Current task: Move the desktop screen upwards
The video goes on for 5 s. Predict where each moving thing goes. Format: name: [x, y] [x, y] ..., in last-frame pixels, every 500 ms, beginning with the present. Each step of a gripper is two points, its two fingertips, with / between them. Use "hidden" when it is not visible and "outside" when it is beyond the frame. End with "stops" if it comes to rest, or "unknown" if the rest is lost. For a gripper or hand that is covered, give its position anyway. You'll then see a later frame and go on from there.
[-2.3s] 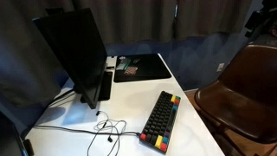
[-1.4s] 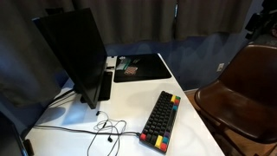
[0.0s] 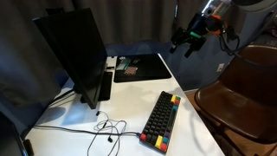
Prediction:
gripper: [186, 56]/[172, 53] [169, 61]/[155, 56] [169, 60]/[155, 55] [150, 66]/[138, 60] [129, 72]/[122, 67] [116, 73]/[115, 73] [112, 72]/[112, 72] [112, 77]/[112, 77] [107, 78]/[107, 78] stops

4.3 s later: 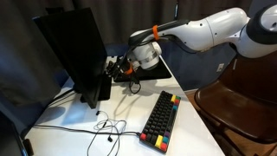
black computer monitor: [79, 53] [79, 53] [79, 53] [78, 53] [78, 52] [77, 52] [74, 51] [71, 50] [68, 49] [66, 48] [65, 48]
gripper: [105, 77]/[105, 77] [105, 77]/[105, 76] [104, 79]/[104, 79] [103, 80]/[103, 79] [103, 79]/[103, 79] [103, 79]/[103, 79] [102, 79]/[102, 79] [101, 79]/[101, 79] [99, 79]/[99, 78] stops

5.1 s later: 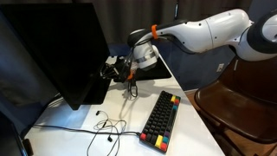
black computer monitor: [65, 48] [64, 47] [63, 47] [62, 46] [62, 46] stops
gripper: [98, 79]/[98, 79] [98, 78]/[97, 77] [97, 77]/[97, 77] [97, 77]/[97, 77] [97, 77]/[97, 77] [96, 76]/[96, 76] [96, 76]/[96, 76] [96, 76]/[96, 76] [97, 75]/[97, 75] [99, 70]/[99, 69] [104, 60]/[104, 60]

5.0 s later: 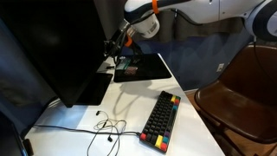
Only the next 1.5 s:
gripper: [104, 60]/[104, 60] [117, 52]/[117, 52] [135, 52]/[131, 51] [154, 56]/[144, 56]

